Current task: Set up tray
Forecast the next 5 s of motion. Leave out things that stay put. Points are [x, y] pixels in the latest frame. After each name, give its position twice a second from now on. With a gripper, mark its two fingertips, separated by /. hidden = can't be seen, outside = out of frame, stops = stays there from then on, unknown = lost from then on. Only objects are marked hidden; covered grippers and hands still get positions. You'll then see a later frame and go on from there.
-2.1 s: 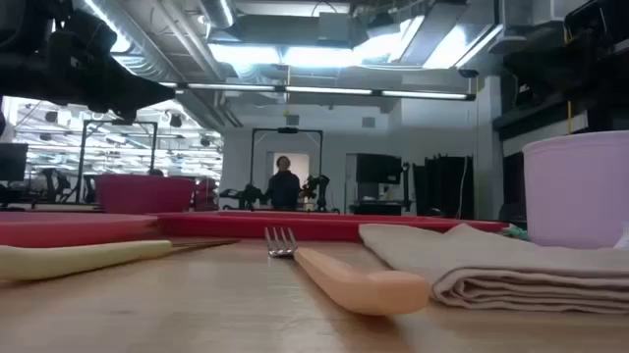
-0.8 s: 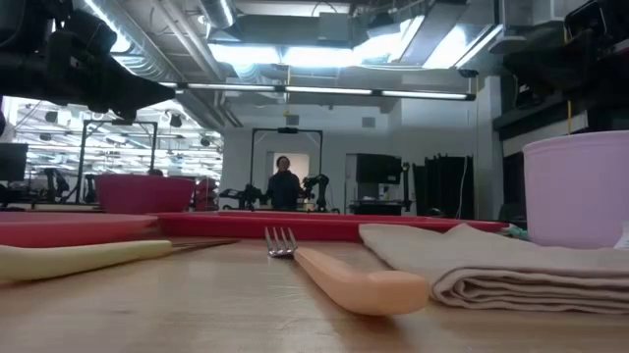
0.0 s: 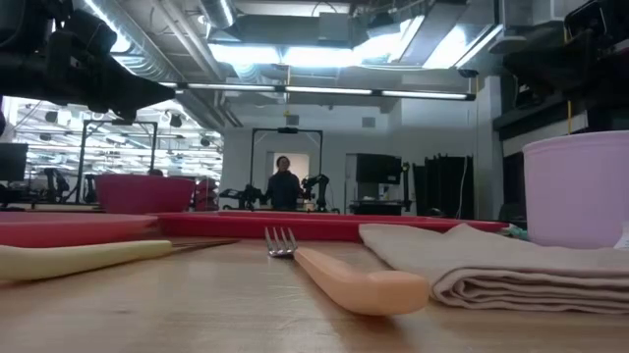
robot's left gripper: [174, 96]/[174, 96] [174, 96]/[174, 96] [174, 96]/[174, 96] [174, 96]/[174, 96] [175, 90]/[175, 89] [175, 91]/[175, 91] [176, 62]/[176, 62] [212, 48]/[212, 48] [230, 59]/[230, 59] [232, 54]/[232, 54] [233, 55]/[233, 55]
robot's right gripper: [507, 59]/[504, 60] [507, 58]/[504, 60] [507, 59]/[504, 60] [507, 59]/[504, 60] [504, 76]/[502, 78] [498, 78]/[496, 79] [495, 39]/[495, 39] [463, 67]/[463, 67] [485, 65]/[485, 65] [551, 49]/[550, 50] outside

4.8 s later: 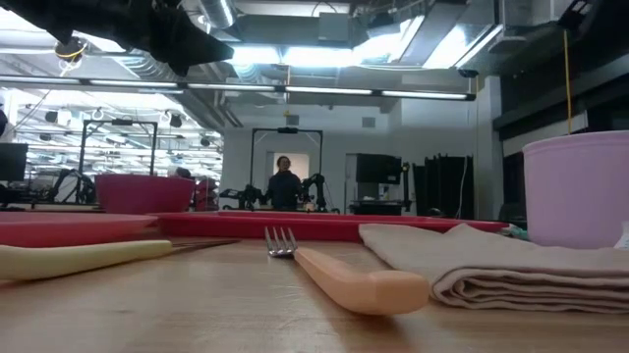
robot's right gripper: [604, 34]/[604, 34] outside outside outside outside outside outside outside/[621, 161] outside outside outside

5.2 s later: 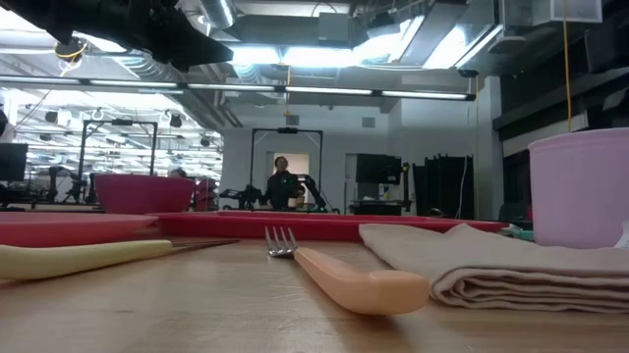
pink mug: [599, 193] [597, 190] [560, 87] [473, 67] [416, 81] [389, 92] [357, 85] [336, 75] stops
robot's left gripper: [233, 56]/[233, 56] [233, 56]/[233, 56] [232, 52]/[232, 52] [237, 42]/[236, 40] [269, 82]/[267, 82] [305, 41]/[298, 47] [318, 17]/[307, 25] [320, 46]/[307, 54] [313, 54]/[300, 61] [312, 56]/[299, 62] [306, 55]/[303, 56]
robot's right gripper: outside outside outside [525, 77]/[521, 83] [462, 82]/[460, 85] [430, 98]/[428, 101] [397, 87]/[395, 89] [382, 79]/[380, 81] [381, 78]/[379, 81] [377, 71]/[374, 73] [377, 70]/[374, 73]

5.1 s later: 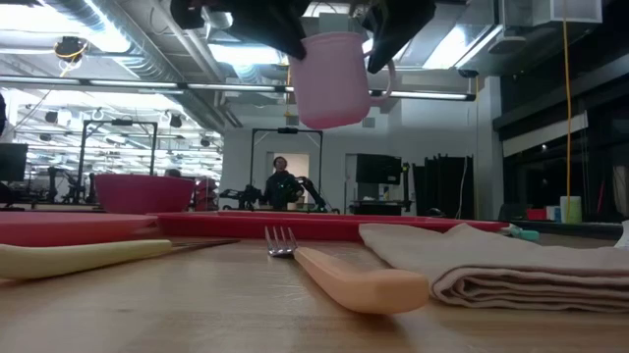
pink mug: [334, 80] [328, 83] [309, 90] [282, 90] [254, 94] [254, 114] [265, 148] [261, 165] [255, 186] stops
robot's left gripper: [304, 54]/[303, 54] [295, 62]/[295, 62] [276, 75]/[276, 75] [257, 54]/[257, 54] [225, 78]/[225, 78] [233, 95]/[233, 95] [248, 132]/[247, 132] [246, 145]/[246, 145] [242, 169]/[242, 169] [239, 175]/[239, 175] [238, 173]/[238, 173]
robot's right gripper: [376, 70]/[373, 72] [375, 69]/[371, 72] [369, 60]/[364, 62] [359, 57]/[359, 58] [335, 75]/[335, 75] [352, 100]/[352, 100] [362, 127]/[362, 127] [358, 118]/[358, 118] stops

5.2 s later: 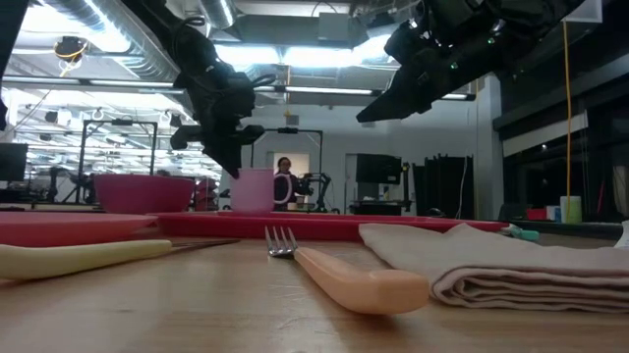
robot's left gripper: [238, 174]/[238, 174] [242, 182]/[242, 182] [242, 182]/[241, 182] [244, 182]/[243, 182] [252, 179]/[249, 180] [257, 168]/[251, 171] [264, 120]/[259, 122] [251, 92]/[251, 92] [260, 71]/[260, 71] [235, 81]/[235, 81] [203, 42]/[203, 42]
robot's right gripper: [358, 118]/[358, 118] [358, 118]/[358, 118] [358, 118]/[358, 118] [358, 118]/[358, 118] [358, 118]/[358, 118] [358, 118]/[358, 118] [358, 118]/[358, 118] [358, 118]/[357, 118] [359, 116]/[359, 116] [358, 98]/[358, 98] [360, 85]/[359, 86]

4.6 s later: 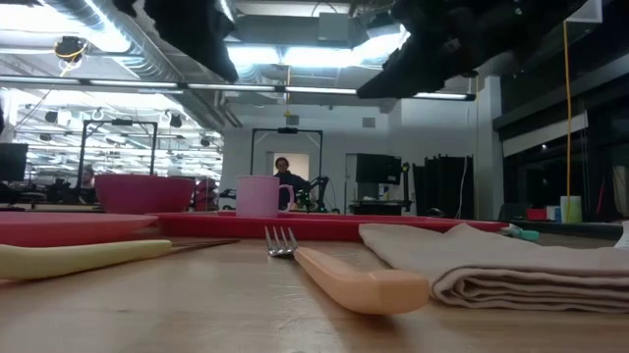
robot's left gripper: [234, 80]/[234, 80] [190, 36]/[190, 36] [68, 73]/[68, 73] outside outside outside outside outside outside outside outside
robot's right gripper: [358, 92]/[358, 93] [360, 83]/[359, 83] [364, 75]/[363, 75] [367, 75]/[366, 76] [361, 66]/[359, 67] [350, 60]/[349, 60] [347, 67]/[347, 68] stops

